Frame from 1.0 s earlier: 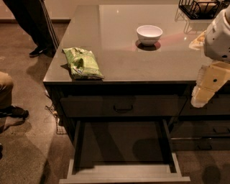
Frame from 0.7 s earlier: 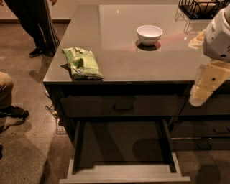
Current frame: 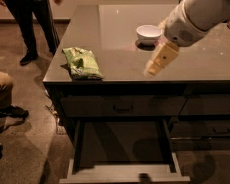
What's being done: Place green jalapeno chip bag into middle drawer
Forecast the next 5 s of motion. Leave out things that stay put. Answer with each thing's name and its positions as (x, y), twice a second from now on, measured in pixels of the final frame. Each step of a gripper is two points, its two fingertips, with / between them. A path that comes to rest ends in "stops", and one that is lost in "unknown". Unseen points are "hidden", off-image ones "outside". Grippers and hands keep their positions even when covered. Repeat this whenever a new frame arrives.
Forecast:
green jalapeno chip bag: (83, 64) (83, 64) (83, 64) (83, 64) (83, 64) (80, 65) (78, 66) (80, 67) (90, 70) (97, 73) (100, 80)
robot gripper: (146, 74)/(157, 28) (133, 73)/(146, 30) (120, 73)/(134, 33) (104, 75)/(118, 40) (89, 79)/(105, 47) (83, 80)/(96, 54) (77, 81)/(87, 62) (81, 79)/(86, 69) (93, 76)/(98, 68) (101, 80)/(105, 71) (105, 87)/(109, 76)

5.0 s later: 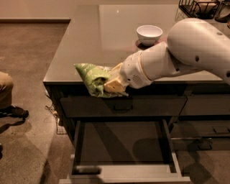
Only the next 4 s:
green jalapeno chip bag: (100, 80) (99, 109) (98, 118) (105, 126) (114, 134) (119, 138) (120, 140) (119, 145) (114, 158)
robot gripper: (105, 87)/(109, 76) (105, 114)/(108, 103) (105, 123)/(107, 111) (109, 130)/(112, 120) (116, 138)/(119, 129) (119, 141)/(122, 133) (120, 143)/(123, 135) (119, 148)/(124, 135) (116, 157)/(129, 130)

